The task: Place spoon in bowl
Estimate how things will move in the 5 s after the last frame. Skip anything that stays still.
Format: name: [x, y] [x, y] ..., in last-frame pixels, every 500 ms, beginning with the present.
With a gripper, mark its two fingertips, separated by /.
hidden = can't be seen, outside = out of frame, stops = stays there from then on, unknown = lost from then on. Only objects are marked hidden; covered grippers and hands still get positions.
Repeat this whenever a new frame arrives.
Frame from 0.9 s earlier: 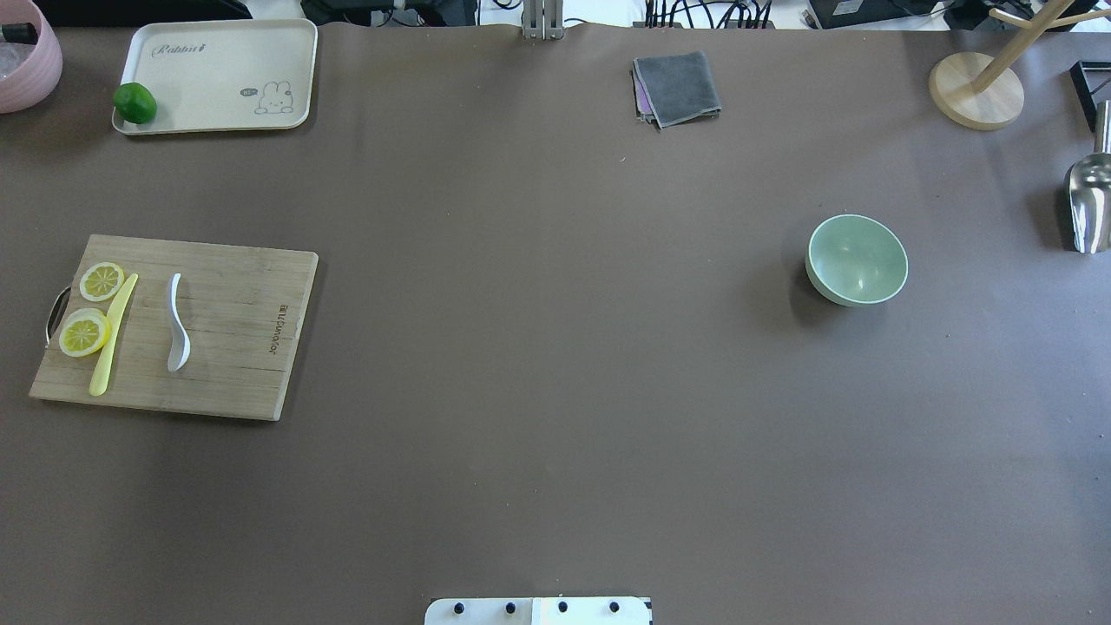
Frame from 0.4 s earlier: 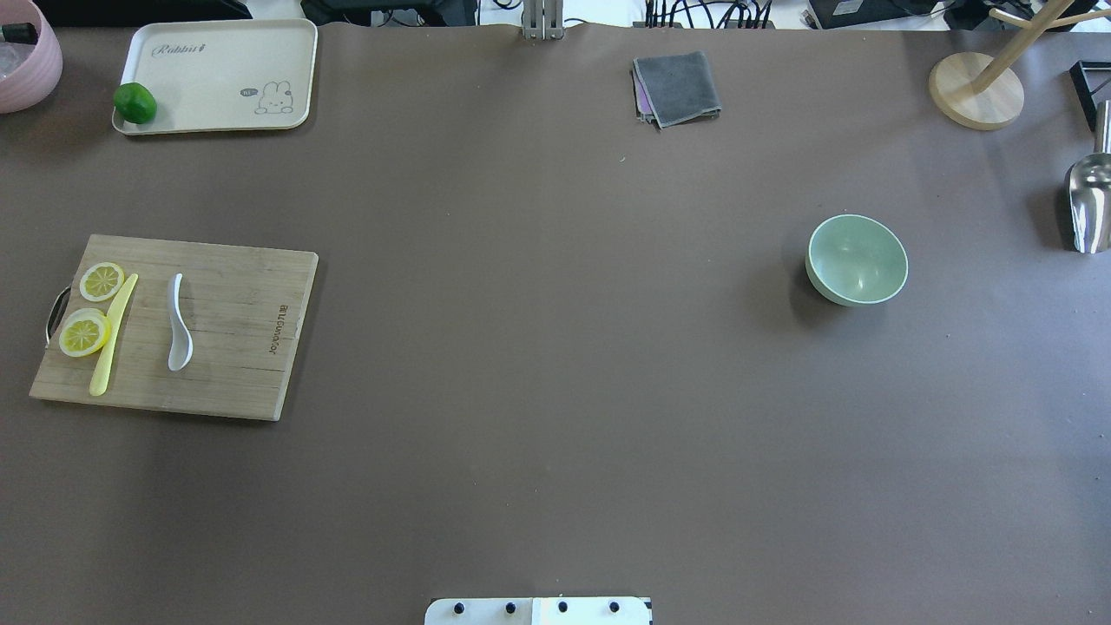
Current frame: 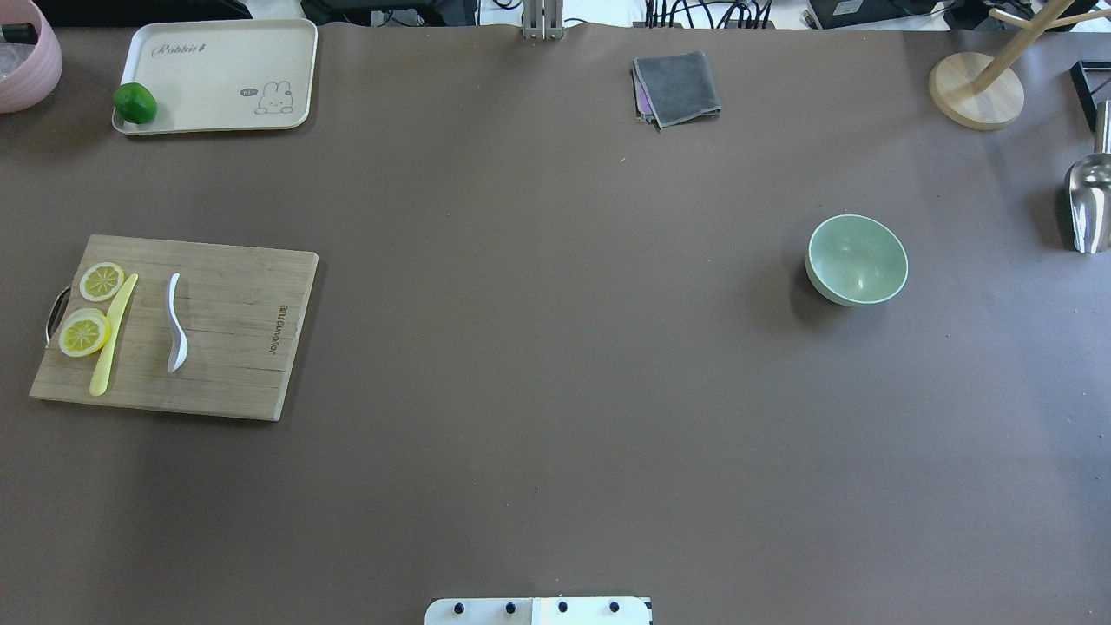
light green bowl: [856, 260] [856, 260] [856, 260] [856, 260] [856, 260] [856, 260] [856, 260] [847, 260] [811, 242] [717, 243] [653, 255]
robot's left gripper: outside outside outside outside outside/[16, 235] [63, 231]/[123, 226] [118, 237]/[178, 228] [140, 245]/[201, 235] [145, 274]/[202, 263] [148, 290]/[192, 282] [170, 290]/[183, 287]
robot's right gripper: outside outside outside outside [1023, 240]/[1080, 238] [904, 233]/[958, 232] [878, 250]/[923, 248] [877, 259]/[890, 259] [803, 240]/[806, 240] [716, 256]/[719, 256] [683, 273]/[686, 274]

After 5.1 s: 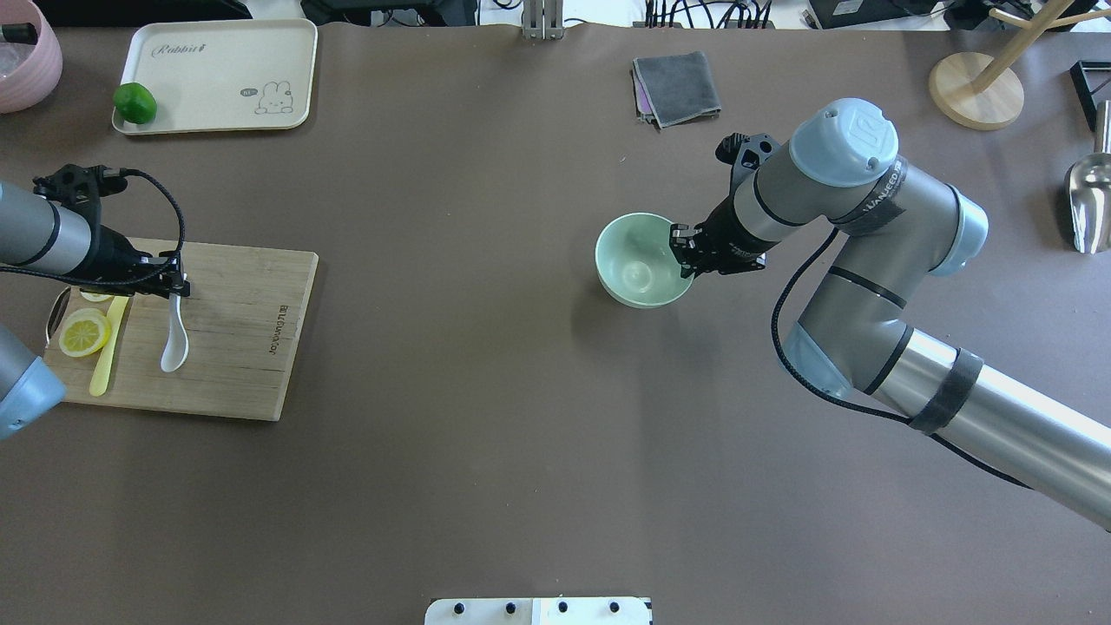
white ceramic spoon: [175, 330] [272, 295] [404, 290] [480, 294] [536, 294] stops
light green bowl: [644, 260] [572, 276] [540, 304] stops
robot's left gripper: [175, 288]/[187, 286] [262, 254]/[274, 252] [399, 251]/[410, 247] [498, 256]/[510, 252] [504, 250]/[533, 241] [430, 200]/[490, 182] [199, 209]/[257, 207] outside/[38, 287] outside outside outside
robot's right gripper: [675, 274]/[678, 275] [618, 291]/[620, 292] [577, 310]/[603, 317] [651, 268]/[710, 286] [711, 253]/[771, 271] [773, 243]/[832, 257] [959, 239]/[1018, 240] outside outside outside outside

